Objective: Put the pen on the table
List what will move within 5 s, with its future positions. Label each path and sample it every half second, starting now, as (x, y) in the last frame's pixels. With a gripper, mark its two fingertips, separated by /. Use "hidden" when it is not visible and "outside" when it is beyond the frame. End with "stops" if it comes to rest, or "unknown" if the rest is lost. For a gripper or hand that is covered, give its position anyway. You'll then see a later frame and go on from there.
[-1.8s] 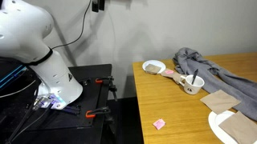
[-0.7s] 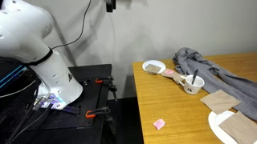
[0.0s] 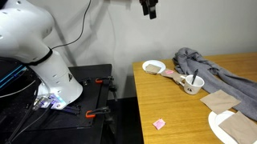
gripper: (154, 18)/(147, 15) (178, 26)/(166, 21) (186, 33)/(173, 28) (193, 39)/(177, 34) (194, 41)/(178, 36) (195, 45)/(178, 41) (199, 54)/(181, 50) (204, 62)/(185, 58) (203, 70)/(185, 65) (201, 76)/(184, 71) (202, 76)/(189, 72)

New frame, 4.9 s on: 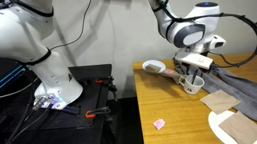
black pen: (194, 80) (194, 80) (194, 80) (194, 80) (194, 80) (194, 80) (194, 80) (195, 77) (198, 69) (198, 62) (194, 66)
gripper: (202, 76)/(189, 72) (201, 78)/(191, 74) (199, 81)/(191, 78) (198, 82)/(191, 79) (199, 82)/(192, 79) (199, 82)/(193, 80) (197, 81)/(195, 81) (199, 78)/(197, 77) (202, 66)/(200, 65) (204, 57)/(201, 56) (202, 63)/(199, 62)

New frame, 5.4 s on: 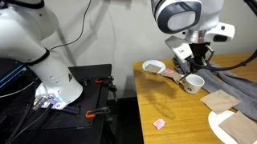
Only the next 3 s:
black pen: (188, 74) (179, 80) (171, 86) (167, 90) (165, 94) stops
gripper: (195, 72)/(193, 71) (179, 80)/(178, 79) (172, 87)/(171, 85) (168, 92)/(167, 90) (166, 94)/(165, 90) (173, 93)/(170, 82) (180, 80)/(174, 68)

